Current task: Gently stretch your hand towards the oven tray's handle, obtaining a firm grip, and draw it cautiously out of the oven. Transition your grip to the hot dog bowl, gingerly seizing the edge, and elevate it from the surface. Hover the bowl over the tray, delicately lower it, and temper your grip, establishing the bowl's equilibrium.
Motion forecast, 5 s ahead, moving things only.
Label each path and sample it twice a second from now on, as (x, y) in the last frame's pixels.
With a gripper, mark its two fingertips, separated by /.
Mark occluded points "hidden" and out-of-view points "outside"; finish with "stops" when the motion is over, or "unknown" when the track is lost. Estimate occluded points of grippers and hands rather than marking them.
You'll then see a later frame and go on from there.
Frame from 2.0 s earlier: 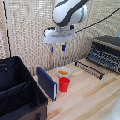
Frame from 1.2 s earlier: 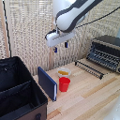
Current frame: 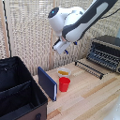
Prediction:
gripper: (75, 45)/(68, 52) (78, 46)/(71, 54) (82, 48)/(75, 56) (87, 49)/(81, 57) (90, 52)/(85, 60) (95, 50)/(91, 59) (101, 50)/(97, 58) (106, 51)/(102, 58) (109, 52)/(103, 59) (108, 53)/(105, 57) (107, 56)/(107, 56)

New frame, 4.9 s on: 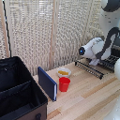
metal oven tray: (109, 54) (108, 54) (107, 54) (103, 56) stops
gripper: (107, 56)/(107, 56) (107, 56)/(107, 56) (103, 57)/(103, 57) (96, 59)/(96, 60) (95, 60)/(94, 62) (93, 54)/(89, 62) (91, 47)/(86, 55) (87, 46)/(81, 54) (84, 48)/(77, 55) (82, 51)/(74, 57) (77, 54)/(69, 59)

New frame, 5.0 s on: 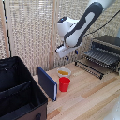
white bowl with hot dog: (64, 73) (64, 73) (64, 73) (64, 73) (65, 72) (65, 72) (64, 70) (64, 65) (64, 56) (67, 47) (71, 39)
gripper: (77, 54)/(69, 59) (74, 59)/(66, 63) (74, 62)/(67, 66) (74, 66)/(67, 70) (76, 70)/(68, 74) (72, 72)/(70, 73) (72, 69)/(70, 70) (71, 63)/(70, 63) (71, 55)/(70, 55) (75, 45)/(74, 45) (78, 39)/(77, 39)

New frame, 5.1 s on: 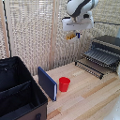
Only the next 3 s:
white bowl with hot dog: (72, 37) (79, 33) (91, 36) (99, 41) (101, 48) (100, 52) (99, 53)
gripper: (78, 38)/(78, 38) (86, 34)/(85, 34) (99, 36)/(98, 36) (108, 40)/(107, 40) (112, 48)/(111, 48) (108, 53)/(108, 53) (108, 53)/(107, 53)

